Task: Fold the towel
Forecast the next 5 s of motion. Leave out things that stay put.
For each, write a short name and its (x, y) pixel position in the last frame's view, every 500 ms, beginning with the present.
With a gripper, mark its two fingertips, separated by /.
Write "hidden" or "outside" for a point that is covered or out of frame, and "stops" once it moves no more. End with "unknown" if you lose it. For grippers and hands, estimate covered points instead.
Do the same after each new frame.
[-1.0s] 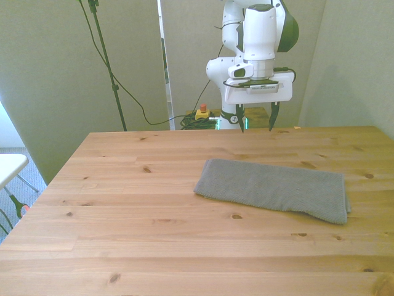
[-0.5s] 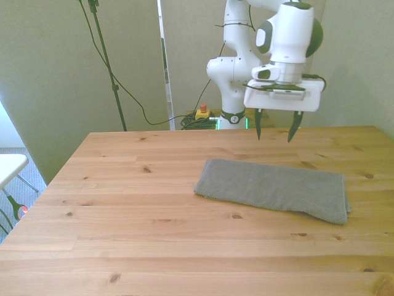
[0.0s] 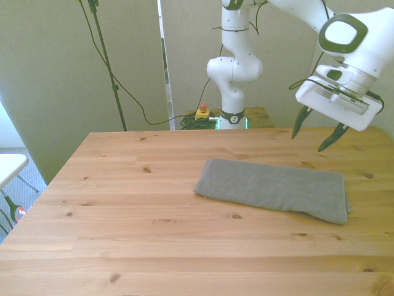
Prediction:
gray towel: (275, 187) (275, 187) (275, 187) (275, 187) (275, 187) (275, 187) (275, 186) (276, 185) (277, 183) (272, 179) (262, 174)
gripper: (293, 136)/(318, 148) (323, 171)/(348, 184) (340, 173)/(364, 186) (342, 172)/(365, 186) (331, 170)/(351, 185) (313, 168)/(331, 183) (311, 169)/(329, 183) (319, 175)/(329, 182) (321, 171)/(323, 172) (313, 152)/(314, 152) (267, 141)/(267, 141)

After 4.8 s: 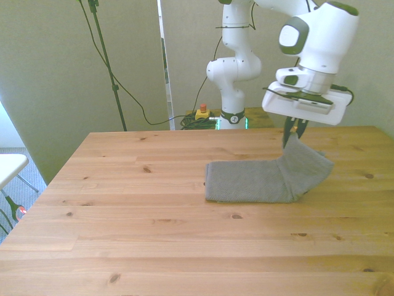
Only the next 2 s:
gray towel: (268, 175) (254, 173) (245, 175) (238, 177) (233, 179)
gripper: (285, 146)/(285, 146) (257, 135)/(258, 135) (231, 134)/(232, 134) (218, 153)/(218, 153) (210, 141)/(218, 142)

